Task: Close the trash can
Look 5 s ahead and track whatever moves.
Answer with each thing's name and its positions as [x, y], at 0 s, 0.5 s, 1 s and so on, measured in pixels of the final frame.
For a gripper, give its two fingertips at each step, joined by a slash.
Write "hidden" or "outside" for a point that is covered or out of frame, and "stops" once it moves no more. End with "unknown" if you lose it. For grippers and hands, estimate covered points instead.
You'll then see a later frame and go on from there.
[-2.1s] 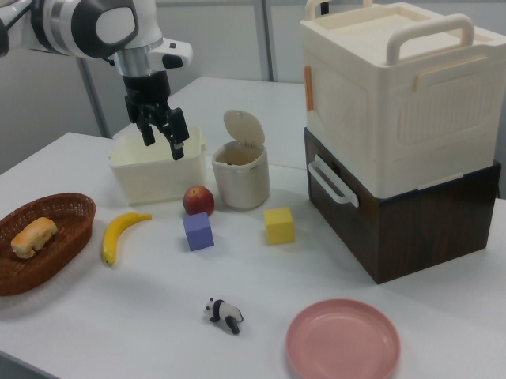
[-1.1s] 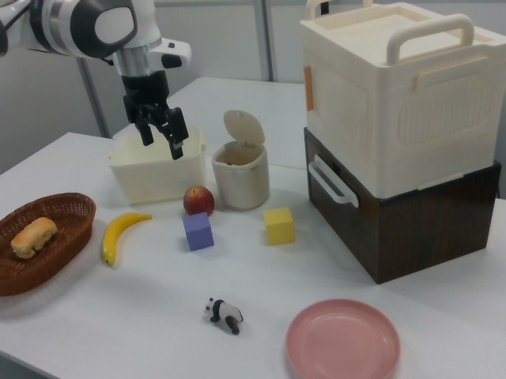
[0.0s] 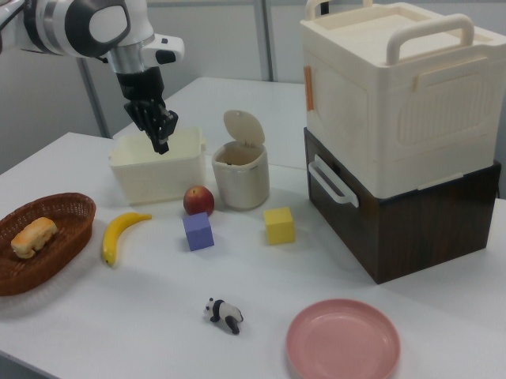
gripper: [165, 152]/[160, 150] [167, 146]/[167, 146] [193, 131]/[193, 131] [234, 126]/[234, 126] [240, 102]/[240, 102] [247, 92]/[247, 92] [244, 98]/[244, 98] [244, 100]/[244, 100] [245, 104]/[245, 104] [246, 108]/[245, 108] [240, 106]/[240, 106]

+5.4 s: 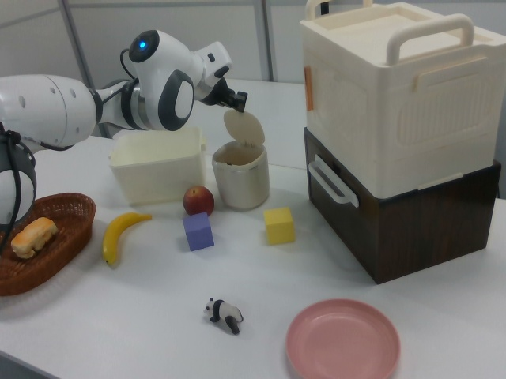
small beige trash can: [241, 164] [241, 164] [241, 164] [241, 165] [241, 165] [241, 167] [241, 171] [240, 174] stops
gripper: [242, 109]/[242, 109] [242, 105]/[242, 105] [242, 98]/[242, 98] [245, 109]/[245, 109] [245, 111]/[245, 111] [246, 121]/[246, 121] [244, 130]/[244, 130] [241, 135]/[241, 135] [241, 142]/[240, 142] [237, 146]/[237, 146] [235, 155]/[235, 155]

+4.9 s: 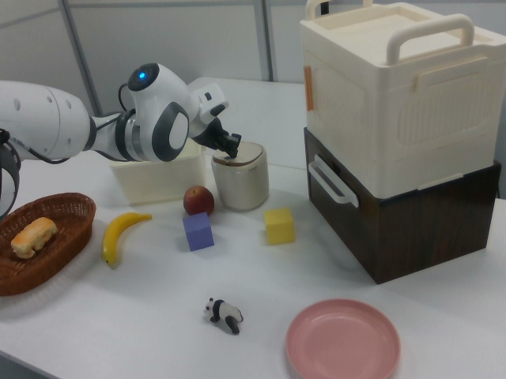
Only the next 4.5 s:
gripper: [235, 154]/[235, 154] [235, 158]/[235, 158] [234, 159]/[234, 159] [233, 156]/[233, 156] [223, 121]/[223, 121] [191, 139]/[190, 139] [165, 157]/[150, 153] [170, 155]/[140, 146] [178, 151]/[150, 139] [178, 151]/[149, 139]

